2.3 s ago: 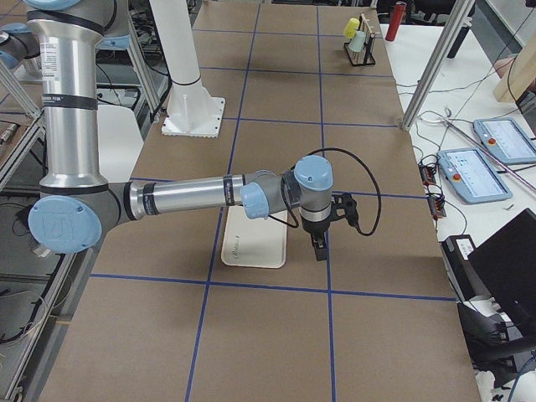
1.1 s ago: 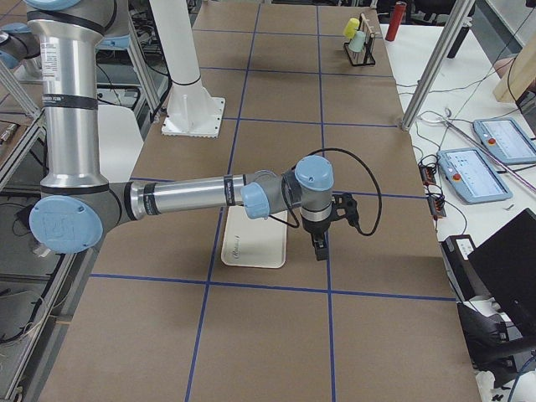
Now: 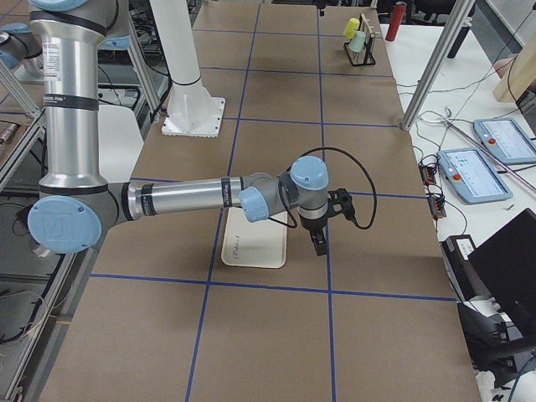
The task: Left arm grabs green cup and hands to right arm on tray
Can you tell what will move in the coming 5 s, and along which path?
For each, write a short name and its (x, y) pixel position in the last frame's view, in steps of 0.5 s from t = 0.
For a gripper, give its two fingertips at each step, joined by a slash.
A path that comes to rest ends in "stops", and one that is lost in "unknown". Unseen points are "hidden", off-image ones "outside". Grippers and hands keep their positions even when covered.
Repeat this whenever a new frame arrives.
robot's left gripper: (318, 11)/(321, 18) (330, 25)/(333, 34) (340, 30)/(342, 39) (348, 28)/(350, 37) (354, 28)/(356, 37) (354, 30)/(357, 39) stops

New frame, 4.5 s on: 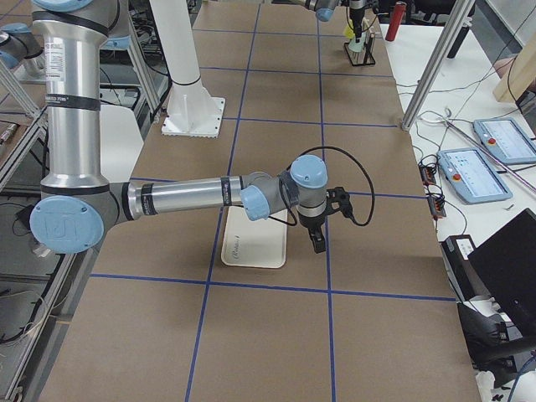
pale green cup: (358, 41) (358, 41) (358, 41) (358, 41) (358, 34) (358, 27) (346, 23) (335, 19) (323, 22) (312, 27) (304, 29)
robot's left gripper: (353, 34)/(356, 43) (354, 34)/(356, 43) (355, 34)/(357, 43) (357, 34)/(358, 41) (358, 28)/(359, 35) (355, 19)/(357, 25) (349, 11)/(350, 17) (333, 12)/(335, 15) (320, 18)/(323, 17) (309, 26)/(313, 23) (300, 28)/(305, 23)
robot's right gripper: (309, 225)/(318, 249) (309, 225)/(318, 249) (308, 226)/(317, 250) (308, 226)/(317, 251) (307, 226)/(316, 250) (306, 225)/(315, 249) (307, 223)/(317, 247) (317, 203)/(326, 226) (320, 171)/(328, 193) (317, 142)/(321, 166) (308, 109)/(309, 133)

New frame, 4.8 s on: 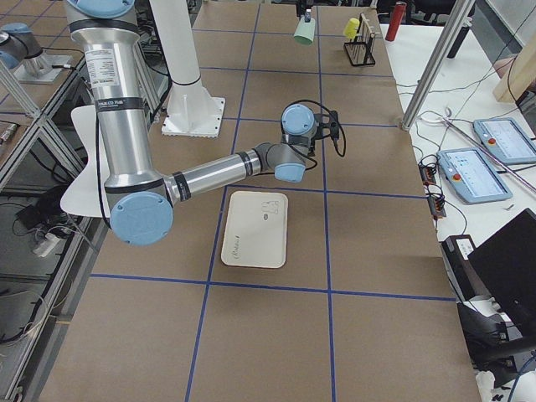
pale green cup: (305, 30) (303, 27) (302, 24) (300, 23) (297, 24) (294, 22) (291, 22) (287, 24) stops
robot's left gripper: (303, 28)/(307, 23) (298, 31)/(303, 23) (297, 28)/(304, 15) (298, 24)/(305, 9) (292, 26)/(299, 12) (289, 23)/(297, 9) (288, 22)/(297, 8) (283, 26)/(292, 13) stops
robot's right gripper: (311, 123)/(313, 147) (306, 83)/(305, 109) (297, 54)/(294, 80) (288, 41)/(284, 65) (286, 33)/(282, 55) (287, 32)/(283, 54) (289, 30)/(285, 51) (289, 28)/(285, 49) (286, 28)/(284, 42) (284, 29)/(283, 38) (283, 33)/(283, 35)

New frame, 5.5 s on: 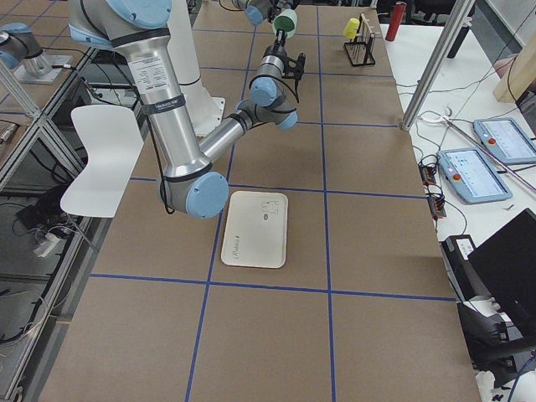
pale green cup: (285, 23) (291, 56) (297, 90) (299, 124) (287, 162) (276, 199) (266, 211) (256, 215) (253, 220) stops
robot's left gripper: (278, 26)/(291, 5) (283, 25)/(295, 5) (294, 26)/(306, 6) (300, 33)/(311, 17) (303, 41)/(313, 31) (305, 45)/(314, 40) (305, 45)/(313, 41) (305, 45)/(313, 41) (305, 45)/(313, 41) (305, 45)/(314, 41) (308, 40)/(314, 39)
robot's right gripper: (284, 34)/(284, 35) (283, 55)/(283, 56) (292, 98)/(292, 98) (296, 138)/(296, 139) (281, 182)/(281, 183) (273, 211)/(273, 212) (263, 219)/(262, 220) (254, 223)/(254, 224) (253, 228)/(253, 229) (254, 223)/(253, 238) (265, 217)/(263, 242)

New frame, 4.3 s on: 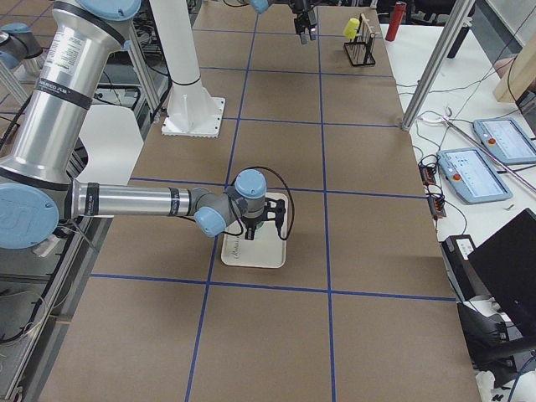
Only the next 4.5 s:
robot's left gripper: (305, 45)/(313, 41) (307, 43)/(315, 40) (306, 32)/(310, 35) (300, 8)/(298, 16) outside/(291, 4) outside/(290, 1) stops
robot's right gripper: (252, 229)/(252, 232) (260, 218)/(257, 241) (272, 221)/(271, 246) (292, 223)/(295, 250) (298, 221)/(301, 248) (298, 221)/(302, 248) (298, 222)/(302, 249) (296, 225)/(301, 253) stops

